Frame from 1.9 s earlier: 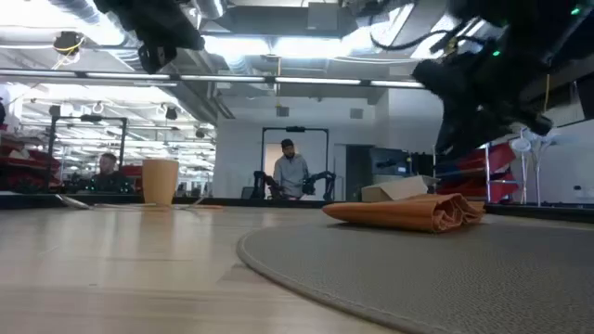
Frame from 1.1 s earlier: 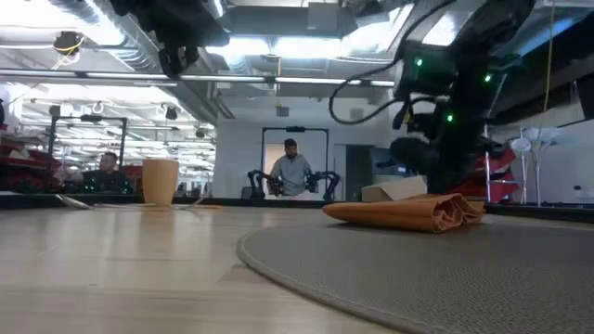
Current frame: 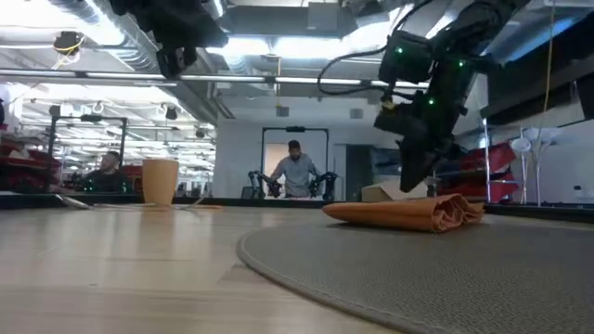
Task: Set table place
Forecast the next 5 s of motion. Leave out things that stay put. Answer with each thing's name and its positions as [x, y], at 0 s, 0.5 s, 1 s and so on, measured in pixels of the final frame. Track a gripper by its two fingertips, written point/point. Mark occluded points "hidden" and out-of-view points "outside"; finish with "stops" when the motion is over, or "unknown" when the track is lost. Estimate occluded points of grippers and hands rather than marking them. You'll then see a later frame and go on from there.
folded orange napkin: [408, 212] [408, 212] [394, 212] [385, 212] [383, 212] [383, 212] [380, 212] [375, 212] stops
left gripper: [226, 41]/[223, 45] [225, 44]/[222, 47] [224, 44]/[221, 48] [224, 45]/[221, 48] [224, 46]/[222, 50] [225, 47]/[223, 51] [226, 49]/[223, 53] [227, 52]/[224, 55] [229, 53]/[226, 56] [245, 67]/[242, 70] [281, 93]/[279, 96]
right gripper: [401, 189]/[406, 192] [415, 199]/[421, 202] [399, 205]/[405, 207] [381, 205]/[387, 207] [371, 205]/[377, 207] [370, 205]/[376, 207] [362, 202]/[367, 204] [352, 199]/[356, 201] [337, 179]/[341, 181] [335, 139]/[339, 142] [359, 101]/[362, 104]

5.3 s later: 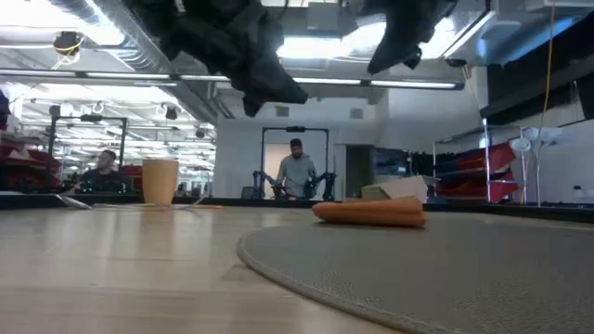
folded orange napkin: [372, 212] [372, 212] [372, 212] [368, 211] [364, 211] [354, 211] [347, 212] [333, 212] [326, 212] [320, 212] [313, 213]
left gripper: [305, 98]/[303, 101] [331, 149]/[331, 150] [343, 176]/[344, 175] [339, 191]/[342, 190] [333, 206]/[336, 204] [322, 207]/[325, 206] [314, 208]/[317, 206] [303, 207]/[307, 205] [297, 208]/[301, 206] [277, 210]/[283, 207] [261, 204]/[267, 201]
right gripper: [368, 71]/[371, 74] [392, 87]/[396, 92] [396, 89]/[401, 93] [397, 89]/[401, 92] [398, 89]/[402, 93] [398, 90]/[403, 94] [400, 91]/[405, 94] [401, 91]/[406, 95] [402, 91]/[406, 95] [409, 84]/[413, 88] [418, 76]/[422, 81]

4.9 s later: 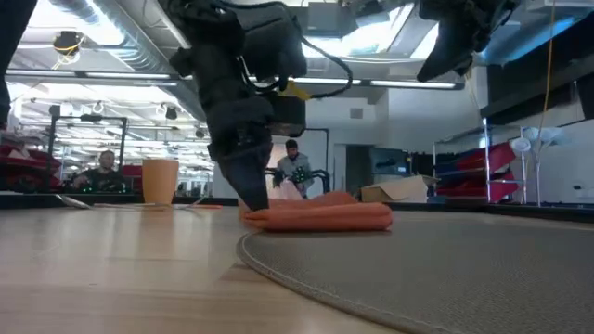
folded orange napkin: [315, 213] [307, 213] [307, 213] [307, 213] [286, 213] [265, 213] [243, 213] [242, 213] [234, 213] [228, 212] [224, 213]
left gripper: [259, 212]/[265, 209] [268, 172]/[275, 168] [291, 89]/[293, 87] [266, 134]/[270, 131] [257, 140]/[261, 138] [248, 147]/[252, 144] [239, 154]/[242, 151] [221, 205]/[226, 202] [193, 188]/[201, 185] [223, 116]/[227, 112] [205, 195]/[212, 191]
right gripper: [417, 77]/[421, 82] [421, 74]/[426, 78] [423, 65]/[428, 69] [422, 67]/[427, 71] [420, 65]/[424, 69] [417, 62]/[421, 67] stops

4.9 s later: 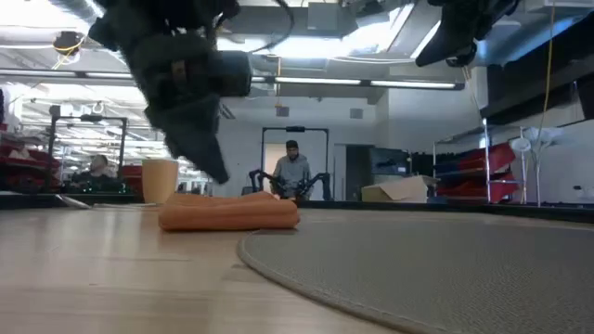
folded orange napkin: [228, 212] [187, 215] [140, 217] [135, 217] [129, 216] stops
round gray placemat: [457, 263] [457, 263] [457, 263] [457, 263] [457, 263] [450, 258] [441, 253] [432, 247] [428, 244] [427, 244] [422, 243]
left gripper: [221, 183]/[226, 179] [144, 219]/[155, 215] [116, 215]/[127, 211] [151, 202]/[159, 199] [186, 190]/[191, 187] [195, 190]/[200, 187] [196, 192]/[203, 189] [198, 195]/[206, 192] [200, 195]/[207, 191] [205, 191]/[212, 187] [206, 189]/[212, 186]
right gripper: [415, 62]/[420, 66] [415, 62]/[420, 66] [413, 82]/[418, 85] [408, 130]/[414, 134] [404, 179]/[409, 182] [389, 195]/[395, 199] [373, 204]/[378, 208] [356, 213]/[361, 216] [344, 206]/[348, 209] [350, 198]/[355, 201] [343, 218]/[348, 221]

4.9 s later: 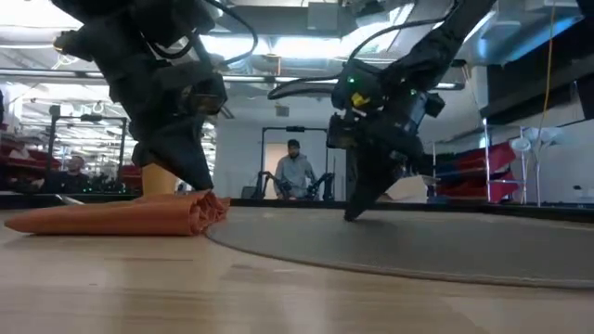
folded orange napkin: [128, 216] [123, 216] [120, 216] [120, 216] [120, 216] [119, 216] [121, 216] [121, 217] [114, 216] [121, 211] [124, 212]
round gray placemat: [424, 244] [415, 239] [408, 235] stops
left gripper: [205, 191]/[212, 187] [210, 183]/[216, 179] [209, 177]/[215, 173] [186, 183]/[192, 179] [163, 189]/[170, 185] [138, 193]/[146, 188] [115, 204]/[126, 199] [95, 223]/[110, 216] [79, 222]/[95, 215] [82, 218]/[97, 212] [89, 215]/[103, 209]
right gripper: [344, 218]/[349, 221] [337, 216]/[342, 219] [323, 213]/[327, 216] [279, 204]/[283, 208] [236, 196]/[240, 199] [210, 196]/[213, 199] [211, 204]/[215, 208] [212, 204]/[216, 208] [212, 204]/[216, 208] [214, 204]/[217, 208] [218, 206]/[222, 209]

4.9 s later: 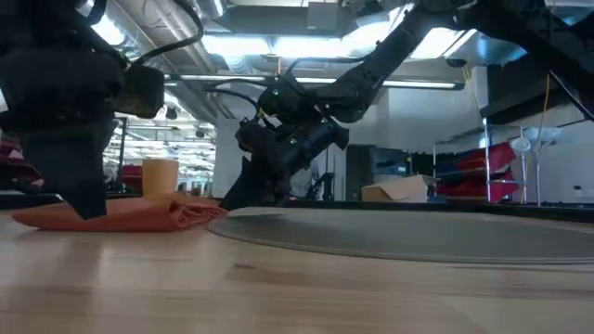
left gripper: [89, 218]/[103, 212] [88, 202]/[104, 196] [122, 147]/[131, 141] [141, 114]/[149, 109] [166, 40]/[173, 35] [168, 63]/[174, 59] [171, 86]/[175, 82] [170, 106]/[173, 103] [159, 119]/[163, 117] [165, 143]/[168, 141] [165, 148]/[167, 146]
right gripper: [218, 206]/[222, 210] [219, 205]/[223, 209] [218, 203]/[222, 207] [200, 163]/[203, 168] [189, 111]/[193, 116] [216, 92]/[219, 96] [242, 74]/[245, 77] [265, 59]/[268, 62] [270, 62]/[274, 65] [275, 66]/[278, 69] [274, 65]/[278, 68]

